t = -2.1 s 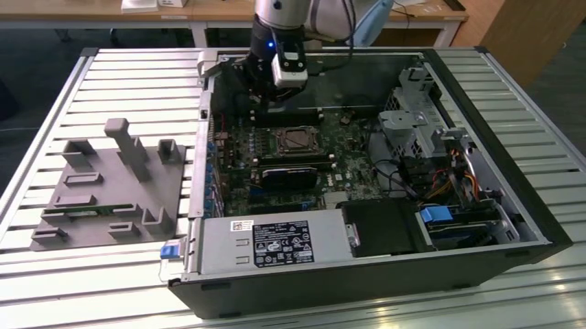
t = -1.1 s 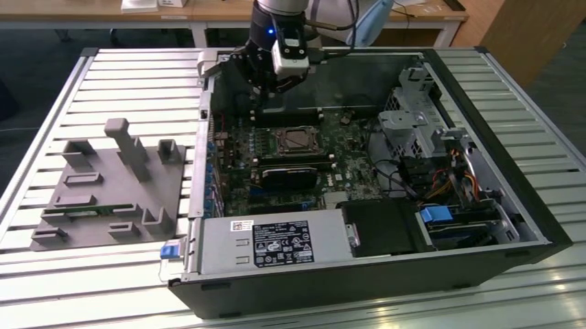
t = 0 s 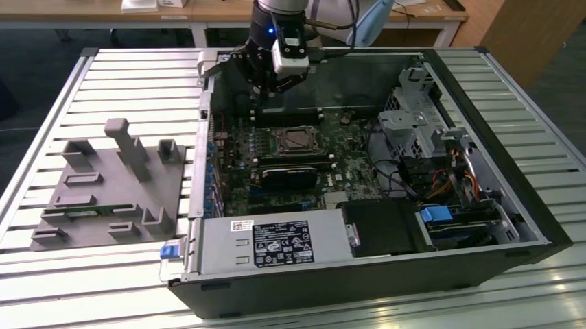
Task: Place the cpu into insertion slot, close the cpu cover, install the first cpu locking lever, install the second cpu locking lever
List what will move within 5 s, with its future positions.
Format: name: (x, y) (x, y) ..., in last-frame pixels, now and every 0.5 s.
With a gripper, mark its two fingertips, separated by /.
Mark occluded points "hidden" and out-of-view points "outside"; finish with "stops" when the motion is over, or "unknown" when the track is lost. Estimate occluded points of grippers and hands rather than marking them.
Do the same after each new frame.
gripper: (263, 111)/(263, 111) (263, 111)/(263, 111) (264, 111)/(264, 111) (267, 111)/(267, 111) (272, 111)/(272, 111) (278, 111)/(278, 111) (278, 112)/(278, 112) (279, 112)/(279, 112) (281, 113)/(281, 113) (286, 113)/(286, 113) (292, 113)/(292, 113)

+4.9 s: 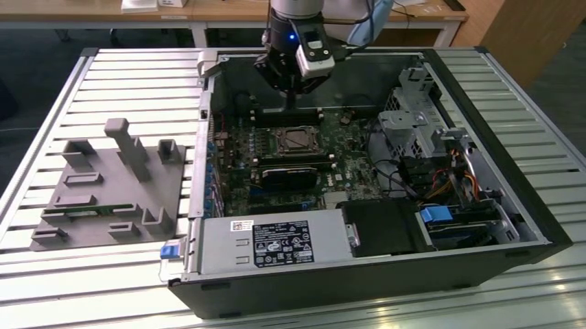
gripper: (291, 113)/(291, 113) (294, 113)/(294, 113) (295, 113)/(295, 113) (297, 115)/(297, 115) (298, 118)/(298, 118) (298, 121)/(298, 121) stops

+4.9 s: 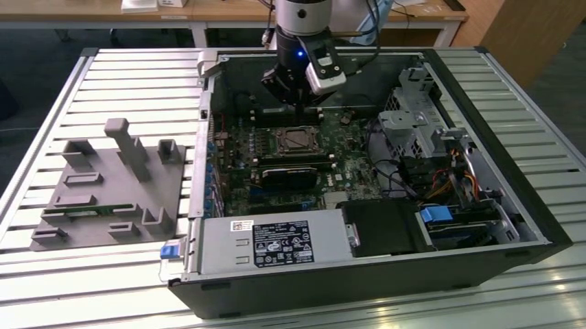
gripper: (299, 125)/(299, 125) (299, 127)/(299, 127) (299, 128)/(299, 128) (299, 130)/(299, 130) (299, 132)/(299, 132) (299, 133)/(299, 133) (299, 134)/(299, 134) (298, 135)/(298, 135) stops

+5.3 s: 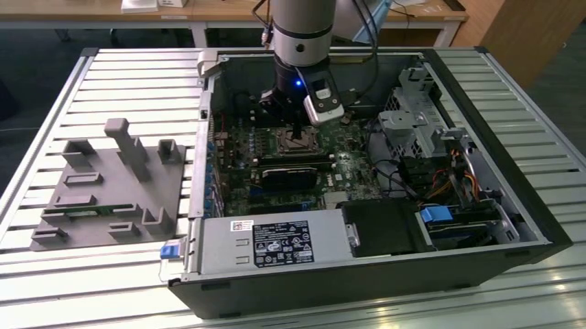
gripper: (297, 141)/(297, 141) (297, 143)/(297, 143) (297, 144)/(297, 144) (297, 146)/(296, 146) (295, 147)/(295, 147) (294, 149)/(294, 149) (293, 148)/(293, 148) (293, 150)/(293, 150) (292, 152)/(292, 152) (290, 153)/(290, 153) (287, 154)/(287, 154)

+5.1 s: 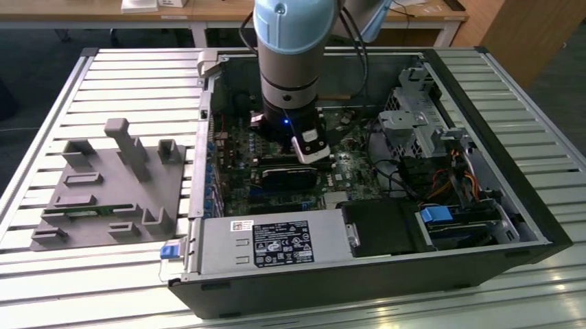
gripper: (286, 154)/(286, 154) (284, 155)/(284, 155) (282, 156)/(282, 156) (281, 157)/(281, 157) (280, 156)/(280, 156) (279, 156)/(279, 156) stops

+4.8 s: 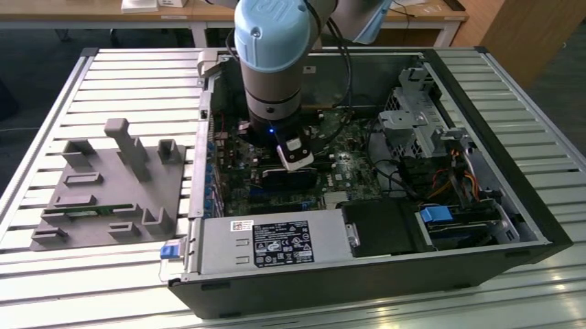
gripper: (275, 158)/(275, 158) (276, 158)/(275, 158) (275, 156)/(275, 156) (276, 154)/(276, 154) (280, 153)/(280, 153) (287, 153)/(287, 153) (294, 152)/(293, 152) (298, 152)/(298, 152) (301, 152)/(301, 152) (301, 150)/(301, 150) (300, 146)/(300, 146)

